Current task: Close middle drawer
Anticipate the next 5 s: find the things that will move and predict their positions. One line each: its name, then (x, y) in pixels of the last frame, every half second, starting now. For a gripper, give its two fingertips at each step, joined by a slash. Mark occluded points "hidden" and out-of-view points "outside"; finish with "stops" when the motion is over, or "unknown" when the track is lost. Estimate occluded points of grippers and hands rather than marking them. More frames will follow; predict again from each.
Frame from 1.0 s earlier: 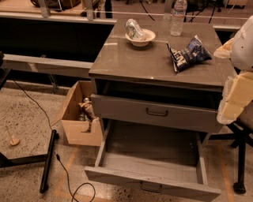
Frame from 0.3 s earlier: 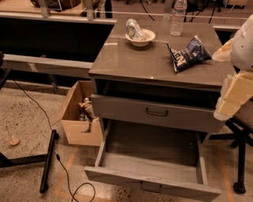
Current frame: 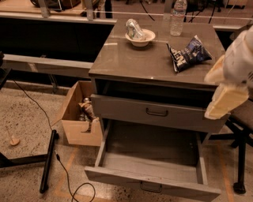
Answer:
gray drawer with black handle: (152, 161) (152, 161) (152, 161) (152, 161) (152, 161) (152, 161) (152, 161) (152, 161) (152, 161) (152, 160) (152, 155)
robot gripper: (206, 80)/(208, 116) (192, 122)/(194, 135) (181, 155)/(182, 160) (180, 157)/(181, 162) (181, 169)/(181, 174) (182, 178)/(182, 182) (181, 187)/(181, 191) (179, 193)/(180, 197) (178, 196)/(178, 200) (176, 191)/(176, 195) (175, 184)/(175, 188)

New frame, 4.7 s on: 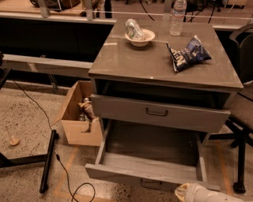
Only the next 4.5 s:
gray drawer with black handle: (152, 159) (152, 154) (152, 149) (153, 145) (153, 142) (153, 139) (154, 137) stops
robot gripper: (176, 189)/(176, 193) (175, 181)/(175, 185) (176, 172)/(176, 176) (178, 163)/(177, 167) (179, 156)/(179, 160) (179, 150)/(179, 154) (180, 146)/(180, 150) (183, 145)/(182, 149) (186, 148)/(185, 152) (188, 150)/(187, 153)

